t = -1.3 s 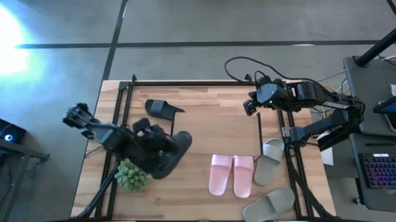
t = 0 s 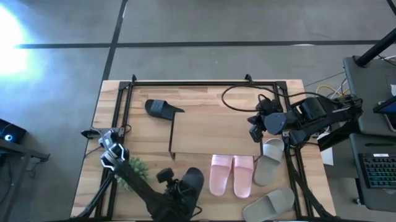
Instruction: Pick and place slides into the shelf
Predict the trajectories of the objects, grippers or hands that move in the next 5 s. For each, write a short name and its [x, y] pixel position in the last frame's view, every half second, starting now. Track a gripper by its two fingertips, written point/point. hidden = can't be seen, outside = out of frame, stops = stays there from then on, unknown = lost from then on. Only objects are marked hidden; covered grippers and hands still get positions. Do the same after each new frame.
black slide sandal: [187, 194] [190, 188] [193, 182] [196, 176] stops
robot's left gripper: [183, 179]/[183, 179] [189, 168]/[189, 168] [191, 166]/[194, 170] [189, 166]/[194, 172] [184, 177]/[187, 179] [180, 175]/[180, 175] [184, 175]/[184, 175] [193, 172]/[193, 172] [190, 182]/[190, 182] [173, 137]/[173, 137] [146, 95]/[146, 95]

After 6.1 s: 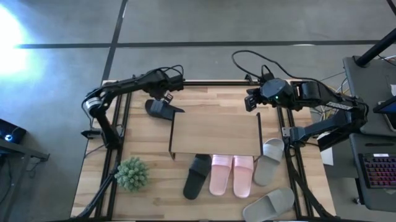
black slide sandal: [165, 110] [165, 110] [165, 111] [164, 111] [160, 102] [156, 90] [156, 94] [162, 123] [162, 158] [162, 186] [165, 191]
robot's left gripper: [150, 90]/[154, 92] [164, 93]/[169, 95] [163, 98]/[167, 101] [157, 102]/[161, 104] [157, 96]/[157, 96] [151, 82]/[151, 82] [163, 85]/[163, 85] [163, 105]/[163, 105] [171, 148]/[171, 148] [168, 168]/[168, 168] [170, 175]/[170, 175]
robot's right gripper: [247, 91]/[247, 91] [247, 91]/[247, 91] [249, 92]/[249, 92] [249, 92]/[249, 92] [249, 92]/[249, 92] [250, 93]/[250, 93] [250, 93]/[250, 93] [250, 93]/[250, 93] [250, 93]/[250, 93] [251, 94]/[251, 93] [250, 99]/[250, 99]

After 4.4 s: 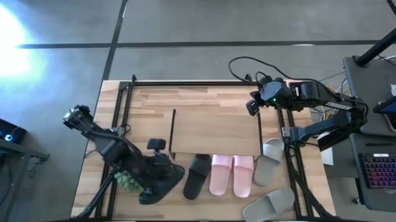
black slide sandal: [162, 184] [164, 192] [168, 190] [173, 191] [175, 191] [175, 190] [179, 177] [181, 176] stops
robot's left gripper: [171, 168]/[171, 168] [171, 178]/[171, 178] [174, 177]/[174, 177] [182, 180]/[182, 180] [182, 178]/[182, 178] [179, 171]/[179, 171] [182, 164]/[182, 164] [183, 166]/[183, 167] [180, 169]/[181, 176] [172, 175]/[174, 181] [168, 183]/[169, 183]
robot's right gripper: [251, 94]/[251, 93] [251, 97]/[251, 97] [250, 99]/[251, 99] [251, 100]/[251, 100] [252, 100]/[252, 100] [252, 100]/[252, 100] [252, 100]/[252, 100] [252, 100]/[252, 100] [252, 100]/[252, 100] [252, 100]/[252, 100] [252, 119]/[252, 119]

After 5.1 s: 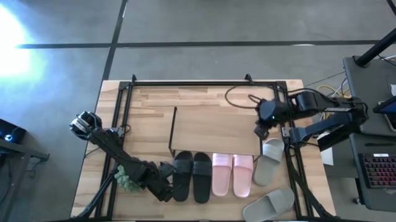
black slide sandal: [182, 176] [182, 176] [182, 176] [182, 176] [182, 176] [182, 176] [183, 169] [183, 169] [183, 168] [183, 168] [183, 165]
robot's left gripper: [168, 184]/[168, 184] [167, 185]/[167, 185] [166, 190]/[166, 190] [167, 209]/[167, 209] [172, 211]/[172, 211] [179, 203]/[179, 203] [180, 194]/[180, 194] [179, 195]/[179, 195] [176, 198]/[176, 198] stops
robot's right gripper: [256, 123]/[256, 123] [269, 130]/[269, 130] [266, 170]/[266, 169] [251, 202]/[251, 201] [235, 213]/[235, 213] [214, 214]/[214, 214] [209, 207]/[209, 207] [206, 210]/[206, 210] [202, 207]/[202, 207] [202, 205]/[202, 204] [200, 200]/[200, 200]

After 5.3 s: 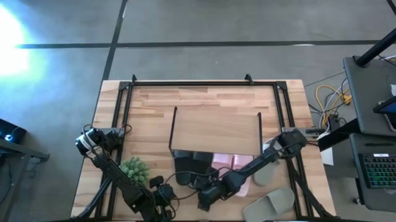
black slide sandal: [202, 165] [202, 160] stops
black slide sandal: [183, 162] [183, 162] [183, 162] [183, 162] [183, 159] [183, 154] [184, 153] [184, 151] [184, 145] stops
robot's left gripper: [175, 198]/[175, 198] [176, 196]/[176, 196] [181, 186]/[181, 186] [185, 182]/[185, 182] [184, 172]/[184, 172] [186, 165]/[186, 165] [182, 182]/[182, 182] [182, 173]/[182, 173] [185, 178]/[185, 178] [180, 192]/[180, 192] [178, 192]/[178, 192]
robot's right gripper: [198, 189]/[198, 189] [198, 183]/[198, 183] [195, 173]/[195, 173] [207, 154]/[207, 154] [208, 153]/[208, 153] [208, 154]/[208, 154] [211, 158]/[211, 157] [210, 157]/[210, 157] [215, 166]/[215, 165] [222, 192]/[222, 192] [217, 195]/[217, 195]

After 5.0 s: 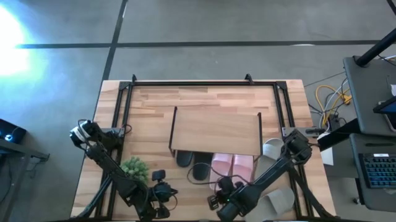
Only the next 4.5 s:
black slide sandal: [202, 157] [202, 157] [202, 156] [202, 156] [203, 154] [203, 150] [203, 147] stops
pink slide sandal: [220, 168] [220, 158] [221, 157] [221, 157] [221, 156] [221, 155] stops
robot's right gripper: [217, 193]/[217, 193] [215, 180]/[215, 180] [206, 190]/[206, 190] [199, 180]/[199, 180] [200, 178]/[200, 178] [196, 189]/[196, 189] [198, 176]/[198, 176] [195, 169]/[195, 169] [212, 184]/[212, 184] [211, 183]/[211, 183]

